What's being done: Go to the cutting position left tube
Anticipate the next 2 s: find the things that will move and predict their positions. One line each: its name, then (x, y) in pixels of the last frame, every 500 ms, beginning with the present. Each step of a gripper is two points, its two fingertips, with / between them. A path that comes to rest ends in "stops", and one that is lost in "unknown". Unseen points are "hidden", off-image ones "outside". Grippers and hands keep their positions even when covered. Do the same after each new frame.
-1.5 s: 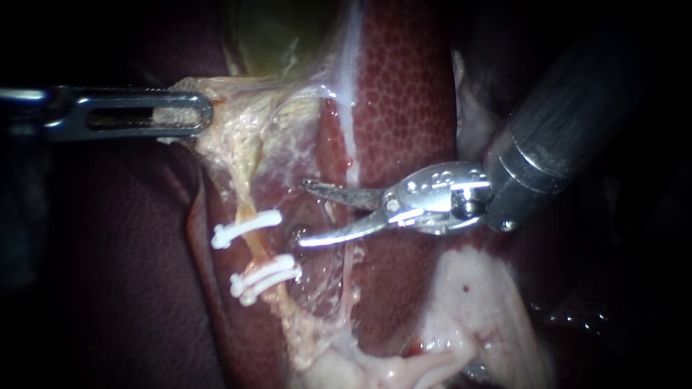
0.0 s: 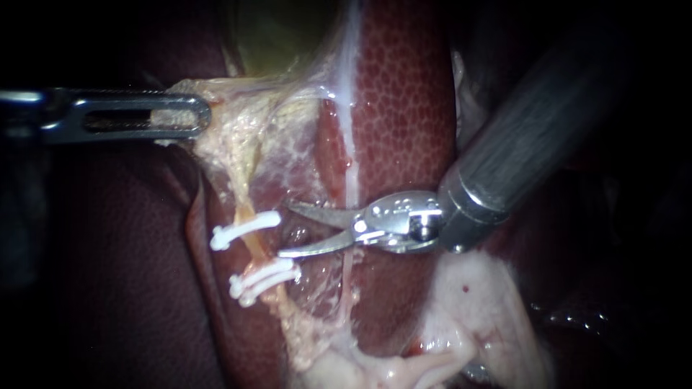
right gripper: (284, 204)/(278, 254) (270, 220)/(258, 269) (253, 236)/(241, 284) (236, 241)/(227, 291) (217, 243)/(212, 290)

